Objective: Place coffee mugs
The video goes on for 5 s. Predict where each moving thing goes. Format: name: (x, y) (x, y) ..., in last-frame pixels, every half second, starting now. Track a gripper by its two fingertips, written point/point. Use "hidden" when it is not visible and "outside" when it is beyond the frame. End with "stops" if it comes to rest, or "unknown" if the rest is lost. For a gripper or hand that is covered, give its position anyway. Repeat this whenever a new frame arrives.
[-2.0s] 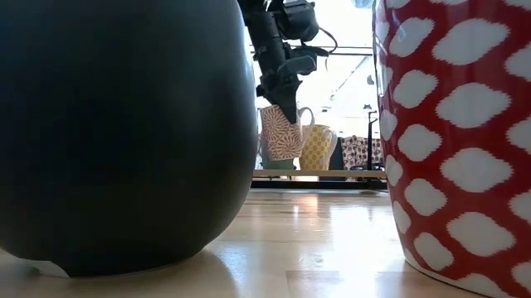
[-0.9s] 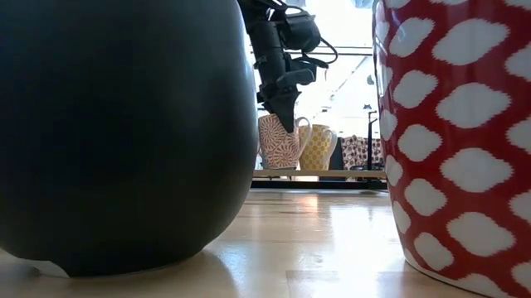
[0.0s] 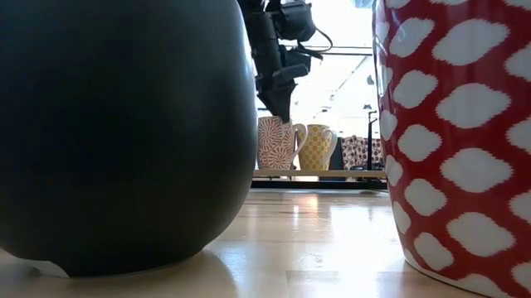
left gripper: (286, 123)/(283, 121) (270, 70)/(277, 65) outside outside outside outside outside outside outside outside outside
right gripper: outside outside outside outside outside outside outside outside (178, 33)/(216, 54) (158, 29)/(199, 54) (150, 65)/(188, 86)

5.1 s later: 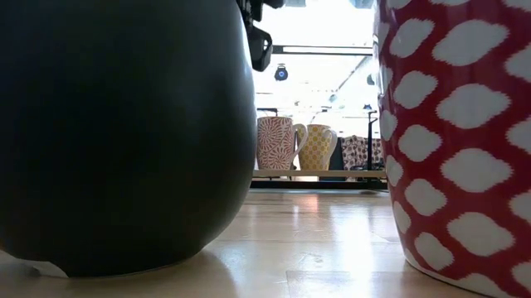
round black mug: (116, 126) (115, 125) (114, 125) (107, 98) (164, 48) (291, 58) (324, 86) (337, 86) (348, 91) (355, 101) (356, 116)
right gripper: (149, 70)/(187, 91) (155, 78)/(176, 91) (158, 83)/(170, 91) (154, 65)/(166, 72) (196, 29)/(204, 33) (291, 41)/(297, 43) (322, 71)/(327, 73) (338, 73)/(341, 75) (350, 80)/(353, 81) (357, 91)/(360, 92) (357, 107)/(360, 107)

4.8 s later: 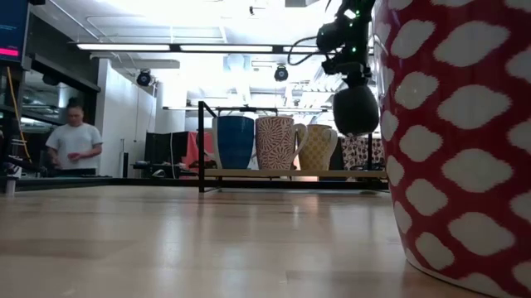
round black mug: (356, 111) (357, 124) (355, 132) (355, 138) (360, 144) stops
right gripper: (357, 101)/(360, 102) (358, 115)/(361, 116) (356, 123)/(360, 124) (356, 129)/(359, 130) (362, 135)/(365, 136) stops

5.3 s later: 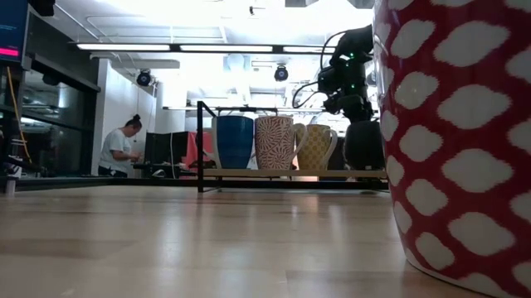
right gripper: (359, 133)/(368, 132) (359, 133)/(369, 132) (359, 133)/(369, 132) (358, 125)/(367, 125) (358, 110)/(365, 111) (358, 78)/(366, 83) outside outside outside outside outside

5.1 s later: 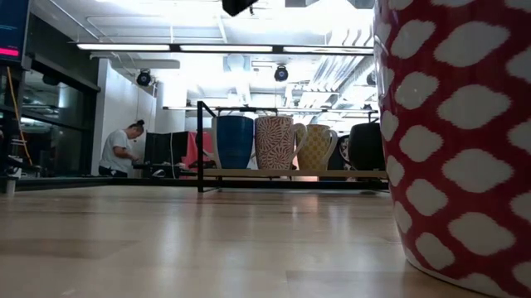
red and white lattice mug: (469, 139) (469, 139) (469, 139) (469, 139) (469, 139) (473, 139) (469, 134) (447, 136) (395, 150) (358, 159) (350, 161)
left gripper: outside outside outside (407, 25)/(440, 4) (398, 40)/(436, 12) (398, 83)/(431, 54) (395, 88)/(417, 66) (378, 103)/(391, 92) (350, 125)/(358, 122) (330, 137)/(335, 136) (321, 139)/(331, 140)

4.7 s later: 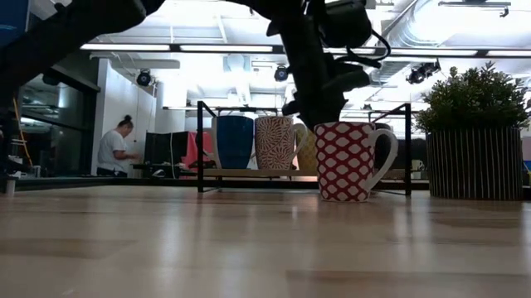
left gripper: (324, 139)/(329, 139) (319, 139)/(333, 141) (322, 122)/(334, 118) (301, 83)/(314, 68) (225, 47)/(231, 46) (197, 28)/(207, 28) outside outside outside outside outside

